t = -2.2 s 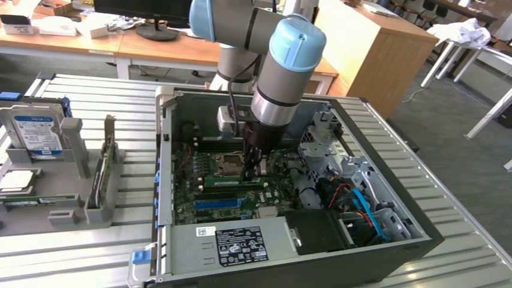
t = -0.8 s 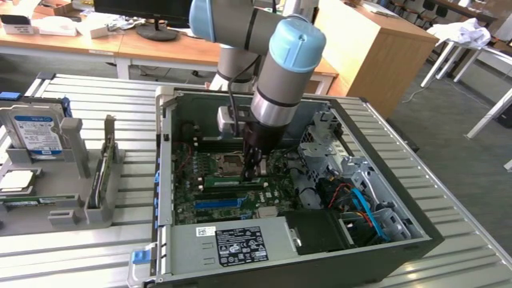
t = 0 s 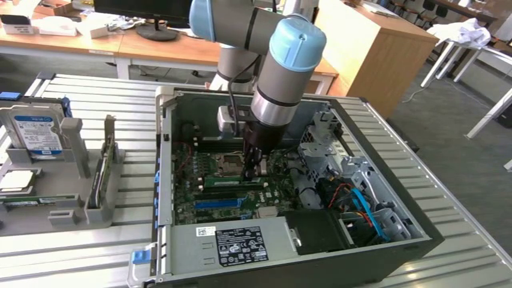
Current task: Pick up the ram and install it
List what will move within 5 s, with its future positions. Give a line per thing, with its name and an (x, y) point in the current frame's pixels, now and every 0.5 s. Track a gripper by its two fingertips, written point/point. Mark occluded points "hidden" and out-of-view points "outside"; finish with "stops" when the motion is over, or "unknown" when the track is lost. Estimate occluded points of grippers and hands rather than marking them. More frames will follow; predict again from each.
gripper: (246, 179)/(246, 180) (246, 179)/(246, 180) (245, 181)/(245, 182) (245, 181)/(245, 182) (245, 181)/(245, 182) (245, 179)/(246, 184) (244, 178)/(246, 185) (244, 177)/(246, 185) (245, 174)/(247, 182) (246, 171)/(248, 179) (247, 168)/(249, 175)

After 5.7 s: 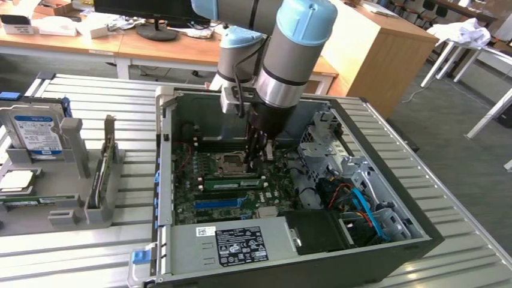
gripper: (248, 164)/(250, 172) (248, 163)/(250, 171) (249, 161)/(251, 169) (249, 161)/(251, 169) (249, 161)/(251, 169) (249, 162)/(251, 167) (250, 165)/(250, 165) (250, 165)/(250, 165) (252, 165)/(252, 165) (257, 165)/(257, 165) (262, 165)/(262, 165)

